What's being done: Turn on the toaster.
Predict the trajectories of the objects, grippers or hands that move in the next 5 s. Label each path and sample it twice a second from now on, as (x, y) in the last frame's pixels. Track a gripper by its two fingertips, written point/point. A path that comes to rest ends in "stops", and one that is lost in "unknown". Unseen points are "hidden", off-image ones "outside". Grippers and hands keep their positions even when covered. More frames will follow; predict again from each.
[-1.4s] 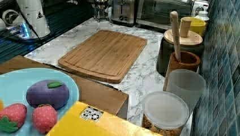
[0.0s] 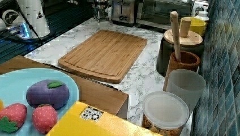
toaster lever: (121, 3) (121, 3) (121, 3) (121, 3) (121, 3) (121, 3) (121, 4) (121, 5) (121, 6) (121, 8) (121, 10)

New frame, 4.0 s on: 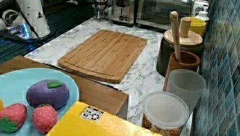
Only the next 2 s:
toaster lever: (121, 6) (121, 8) (121, 10) stops
robot gripper: (119, 5)/(121, 5) (119, 7)/(121, 7) (119, 9)/(121, 9) stops

